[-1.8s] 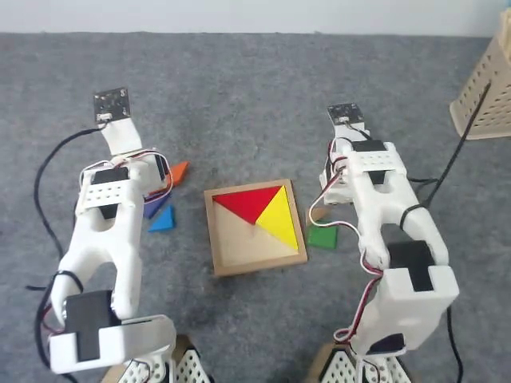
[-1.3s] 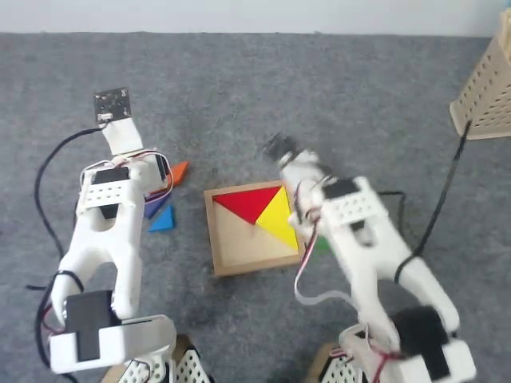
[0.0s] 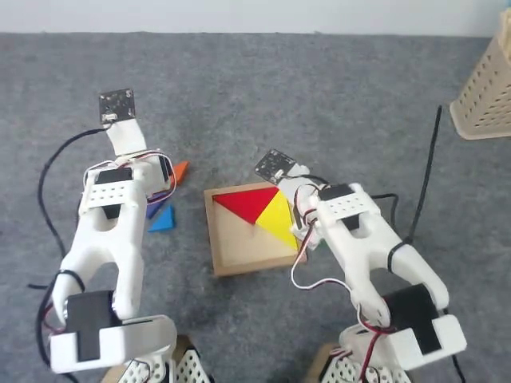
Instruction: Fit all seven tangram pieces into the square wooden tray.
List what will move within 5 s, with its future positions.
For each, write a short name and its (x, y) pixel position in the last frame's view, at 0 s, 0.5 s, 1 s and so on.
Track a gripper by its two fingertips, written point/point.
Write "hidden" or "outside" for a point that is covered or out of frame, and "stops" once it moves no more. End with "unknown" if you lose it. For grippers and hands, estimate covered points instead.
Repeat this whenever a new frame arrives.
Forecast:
orange parallelogram: (169, 177) (169, 177) (169, 177) (169, 177) (169, 177) (166, 173) (162, 169) (166, 164) (172, 160) (181, 159) (201, 175)
left gripper: (145, 189)/(157, 186) (145, 189)/(157, 186) (150, 182)/(165, 186) (156, 175)/(173, 185) (162, 168)/(180, 185) (157, 162)/(175, 176) (153, 155)/(170, 167) (157, 153)/(172, 166) (163, 151)/(177, 166) (172, 152)/(185, 170) (193, 168)/(205, 187)
right gripper: (307, 239)/(312, 234) (319, 222)/(326, 218) (337, 232)/(344, 229) (355, 243)/(362, 241) (373, 254)/(380, 252) stops

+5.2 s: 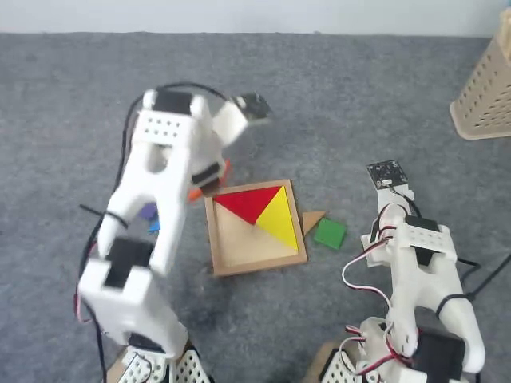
orange parallelogram: (209, 181) (237, 226) (247, 230) (235, 226) (233, 229) (239, 239) (247, 247) (240, 232) (236, 224) (239, 229) (239, 229)
left gripper: (201, 175)/(213, 193) (230, 219)/(235, 240) (239, 224)/(248, 242) (225, 222)/(245, 231) (224, 222)/(242, 236) (232, 231)/(242, 250) (240, 237)/(239, 259) (229, 220)/(223, 242) (215, 191)/(208, 214) (187, 169)/(191, 186) (150, 180)/(168, 184)
right gripper: (373, 254)/(380, 252) (373, 254)/(380, 252) (373, 254)/(380, 252) (373, 254)/(380, 252) (373, 254)/(380, 252) (373, 254)/(380, 252) (373, 254)/(380, 252) (373, 254)/(380, 252) (373, 254)/(380, 252) (373, 253)/(380, 251) (332, 230)/(339, 227)

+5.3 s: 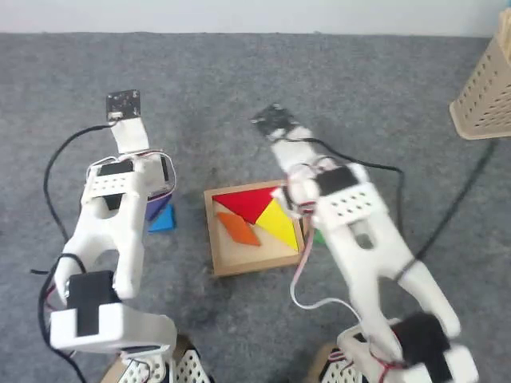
orange parallelogram: (239, 229) (239, 229) (239, 229) (239, 229) (242, 232) (252, 242) (256, 243) (239, 233) (228, 222) stops
left gripper: (145, 188)/(161, 187) (147, 189)/(162, 188) (141, 191)/(156, 188) (135, 193)/(149, 189) stops
right gripper: (291, 209)/(298, 205) (248, 218)/(254, 213) (246, 225)/(252, 220) (244, 232)/(249, 228) (247, 240)/(252, 235) (259, 251)/(264, 246) (264, 251)/(270, 246) (245, 240)/(251, 235) (227, 229)/(233, 224) (249, 215)/(255, 210) (301, 206)/(309, 204)

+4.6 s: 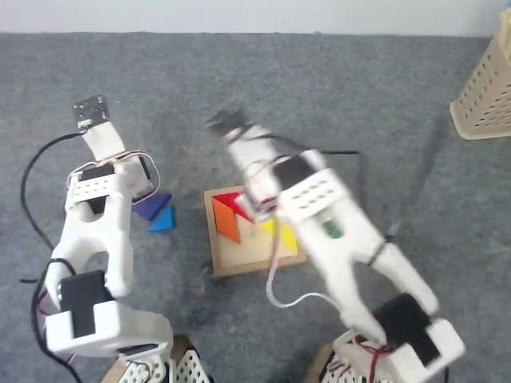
small tan triangle: hidden (311, 220) (311, 220) (311, 220) (311, 220) (311, 222) (310, 226) (323, 219) (330, 217) stops
green square: (330, 233) (330, 233) (330, 233) (330, 233) (333, 232) (347, 228) hidden (356, 233) stops
right gripper: (255, 212)/(262, 207) (312, 205)/(320, 203) (308, 209)/(316, 208) (304, 214)/(312, 212) (303, 216)/(312, 215) (319, 211)/(331, 210) (293, 221)/(313, 219) (311, 221)/(334, 218) (319, 219)/(341, 216) (318, 216)/(341, 216) (313, 212)/(335, 217)

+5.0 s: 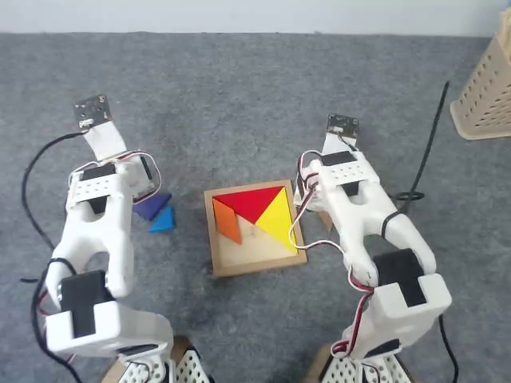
small tan triangle: (327, 219) (328, 217) (331, 217) hidden hidden hidden hidden hidden (248, 241) (248, 241) hidden
right gripper: (313, 212)/(335, 217) (316, 211)/(336, 216) (319, 211)/(339, 215) (291, 225)/(302, 219) (263, 239)/(266, 223) (258, 241)/(254, 224) (259, 241)/(249, 226) (260, 243)/(256, 231) (262, 245)/(268, 237) (256, 250)/(262, 245) (248, 241)/(254, 236)

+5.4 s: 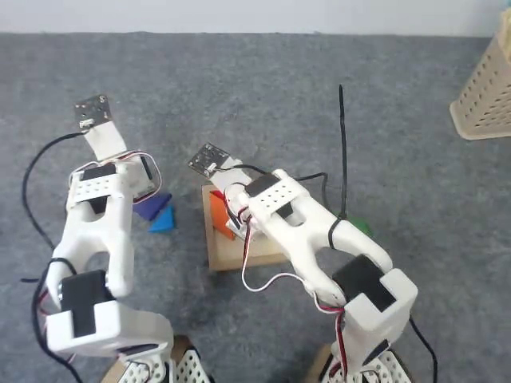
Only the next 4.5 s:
right gripper: (241, 230)/(247, 225) (233, 228)/(239, 223) (234, 230)/(240, 225) (238, 224)/(244, 219) (231, 220)/(237, 215) (228, 219)/(233, 214) (226, 227)/(232, 222) (232, 224)/(238, 219) (238, 221)/(244, 216) (294, 230)/(301, 227)

